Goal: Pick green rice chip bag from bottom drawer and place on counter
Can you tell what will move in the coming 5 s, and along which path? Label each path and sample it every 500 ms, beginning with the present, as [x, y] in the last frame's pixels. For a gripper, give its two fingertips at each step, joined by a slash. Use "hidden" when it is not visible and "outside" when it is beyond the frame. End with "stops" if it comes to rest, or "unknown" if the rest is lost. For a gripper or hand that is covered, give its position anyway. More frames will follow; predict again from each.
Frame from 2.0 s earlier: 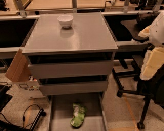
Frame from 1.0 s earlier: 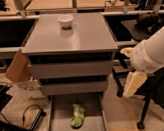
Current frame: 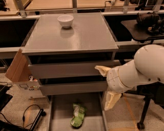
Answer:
robot gripper with yellow fingers: [95, 67]/[107, 110] [85, 75]/[99, 112] [74, 84]/[90, 115] [68, 91]/[85, 117] [66, 94]/[83, 119] [67, 96]/[85, 116] [71, 98]/[89, 115] [72, 100]/[89, 116] [72, 100]/[88, 116] [70, 104]/[86, 117] [67, 107]/[85, 117]

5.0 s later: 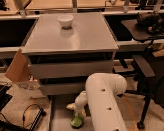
green rice chip bag: [78, 115] [78, 115] [78, 115] [78, 115] [77, 115] [77, 115] [77, 115] [77, 116] [78, 115] [80, 113] [86, 108]
robot gripper with yellow fingers: [67, 107]/[85, 117] [66, 110]/[85, 118] [66, 113]/[85, 120] [69, 115]/[83, 119] [75, 116]/[79, 118] [75, 116]/[79, 118] [75, 116]/[78, 118] [75, 116]/[78, 118] [75, 116]/[78, 118] [77, 113]/[80, 116] [82, 109]/[86, 112]

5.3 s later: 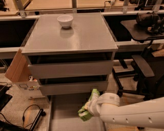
green rice chip bag: [90, 105] [97, 101] [94, 93] [88, 78] [88, 54] [88, 30] [86, 21] [83, 18] [79, 16] [77, 14] [76, 14]
robot gripper with yellow fingers: [85, 106]/[89, 109] [91, 102]/[95, 105] [87, 94]/[91, 98] [81, 80]/[85, 85] [80, 55]/[86, 63] [79, 31]/[86, 41] [76, 21]/[84, 31] [74, 19]/[81, 28] [71, 16]/[77, 26] [70, 13]/[76, 23] [68, 13]/[74, 22]

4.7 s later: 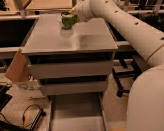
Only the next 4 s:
green rice chip bag: [77, 13] [75, 14] [75, 30] stops
robot gripper with yellow fingers: [69, 12]/[75, 22] [68, 13]/[74, 23] [64, 9]/[76, 26] [66, 6]/[80, 24] [68, 2]/[83, 22] [72, 0]/[91, 21] [83, 0]/[107, 24] [87, 0]/[110, 24] [99, 0]/[120, 25]

